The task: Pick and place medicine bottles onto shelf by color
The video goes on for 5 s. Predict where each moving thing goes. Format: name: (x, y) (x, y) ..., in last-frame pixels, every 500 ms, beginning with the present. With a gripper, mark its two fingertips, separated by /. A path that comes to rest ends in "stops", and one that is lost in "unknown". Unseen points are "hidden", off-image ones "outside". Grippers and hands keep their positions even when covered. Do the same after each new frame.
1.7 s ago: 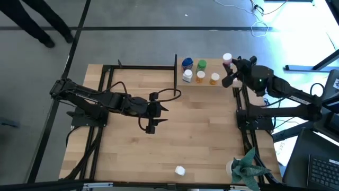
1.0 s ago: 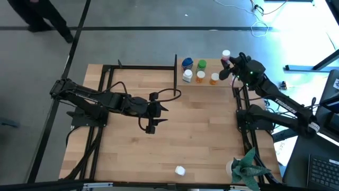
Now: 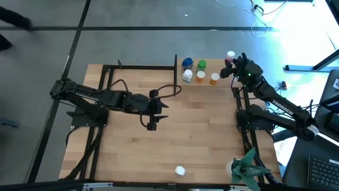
pink bottle with white cap: (230, 57) (232, 67) (231, 79) (231, 79) (233, 71) (230, 69) (228, 72) (227, 76) (225, 79) stops
robot's left gripper: (169, 108)/(168, 116) (169, 107)/(168, 115) (169, 107)/(168, 115) (169, 106)/(169, 114) (169, 101)/(169, 109) stops
robot's right gripper: (226, 60)/(231, 58) (228, 68)/(233, 65) (226, 87)/(229, 82) (227, 86)/(231, 81) (228, 73)/(234, 70) (226, 70)/(231, 69) (223, 74)/(229, 73) (223, 77)/(229, 76) (221, 80)/(227, 79) (221, 81)/(227, 80) (219, 82)/(225, 81)

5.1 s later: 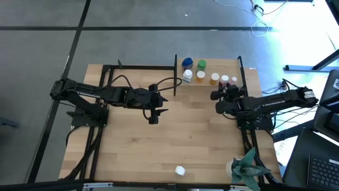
robot's right gripper: (220, 82)/(226, 82) (220, 82)/(226, 82) (220, 82)/(226, 82) (220, 82)/(226, 81) (219, 82)/(227, 81) (219, 82)/(227, 81) (220, 81)/(228, 80) (221, 79)/(229, 78) (222, 77)/(231, 76) (223, 75)/(232, 74) (219, 75)/(229, 72)

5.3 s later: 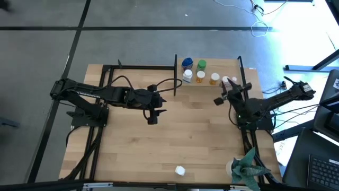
robot's right gripper: (222, 80)/(227, 78) (222, 89)/(222, 89) (211, 113)/(211, 113) (222, 96)/(222, 95) (223, 88)/(223, 88) (222, 84)/(222, 84) (220, 81)/(220, 81) (222, 83)/(222, 83) (223, 83)/(223, 83) (226, 79)/(226, 79) (227, 76)/(227, 76)

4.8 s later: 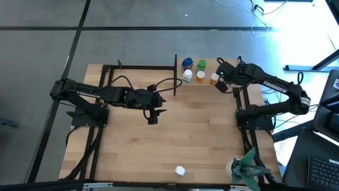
robot's left gripper: (166, 102)/(167, 110) (166, 102)/(167, 110) (166, 102)/(167, 110) (166, 102)/(167, 110) (166, 100)/(167, 108) (165, 102)/(165, 110) (164, 109)/(164, 117) stops
robot's right gripper: (228, 76)/(228, 76) (225, 78)/(225, 78) (225, 79)/(225, 79) (227, 76)/(227, 76) (228, 73)/(228, 73) (213, 84)/(213, 84) (211, 99)/(211, 99) (212, 87)/(212, 87) (212, 85)/(212, 85) (213, 80)/(213, 79) (214, 74)/(214, 74)

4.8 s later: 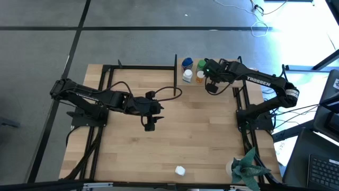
robot's left gripper: (164, 109)/(164, 117) (164, 109)/(164, 117) (165, 124)/(163, 132) (163, 134)/(162, 142) (161, 138)/(159, 147) (157, 139)/(155, 146) stops
robot's right gripper: (214, 76)/(214, 76) (213, 74)/(213, 74) (205, 100)/(205, 99) (201, 132)/(201, 131) (194, 147)/(191, 140) (187, 156)/(182, 146) (187, 167)/(181, 157) (187, 168)/(181, 159) (186, 172)/(179, 163) (186, 174)/(179, 166) (185, 175)/(178, 166)

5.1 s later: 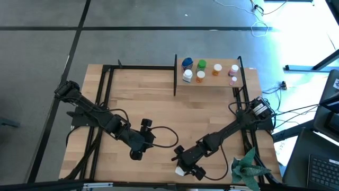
white medicine bottle: (180, 170) (180, 170) (180, 171) (181, 169) (188, 148) (198, 125) (209, 103) (211, 92) (211, 84) (211, 77) (211, 77)
robot's left gripper: (156, 139)/(153, 147) (156, 139)/(153, 147) (156, 139)/(153, 147) (156, 139)/(153, 147) (156, 139)/(153, 146) (158, 134)/(156, 142) (162, 117)/(162, 124) (163, 105)/(165, 112) stops
robot's right gripper: (184, 175)/(177, 167) (184, 175)/(177, 167) (182, 175)/(178, 169) (183, 173)/(178, 167) (190, 154)/(186, 147) (200, 131)/(199, 124) (208, 109)/(208, 101) (211, 92)/(213, 85) (212, 82)/(213, 76) (209, 78)/(211, 73) (209, 78)/(211, 71)

